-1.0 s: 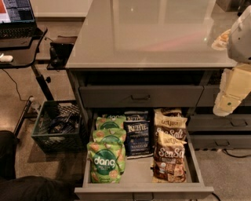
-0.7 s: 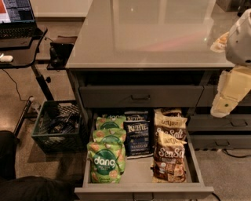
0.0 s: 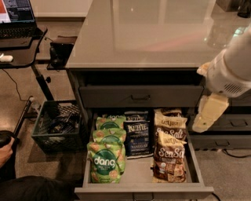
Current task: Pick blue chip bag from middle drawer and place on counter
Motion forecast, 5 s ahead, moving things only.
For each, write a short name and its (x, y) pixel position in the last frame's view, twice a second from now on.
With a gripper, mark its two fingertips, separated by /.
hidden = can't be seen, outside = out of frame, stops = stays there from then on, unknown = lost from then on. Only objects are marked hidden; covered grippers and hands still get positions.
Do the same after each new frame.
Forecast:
robot gripper: (197, 130)/(198, 71) (184, 131)/(188, 78) (174, 131)/(179, 86) (168, 138)/(173, 94) (160, 148)/(164, 106) (155, 152)/(156, 111) (153, 152)/(153, 112) (151, 151)/(151, 112) (146, 151)/(146, 113) (140, 150)/(140, 114) (137, 149)/(136, 114)

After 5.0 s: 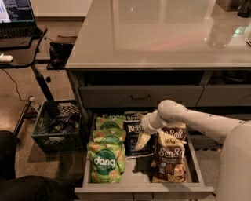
blue Kettle chip bag: (138, 139) (138, 139) (138, 140) (139, 142) (139, 142) (138, 141) (138, 142) (138, 143) (138, 145) (140, 144) (142, 141)
robot gripper: (137, 149)/(136, 114) (137, 148)/(136, 114) (137, 148)/(137, 116) (135, 146)/(137, 118) (133, 141)/(136, 122) (134, 137)/(136, 126) (134, 137)/(136, 128) (134, 139)/(136, 131) (135, 141)/(137, 133) (137, 143)/(135, 138) (140, 142)/(137, 136)

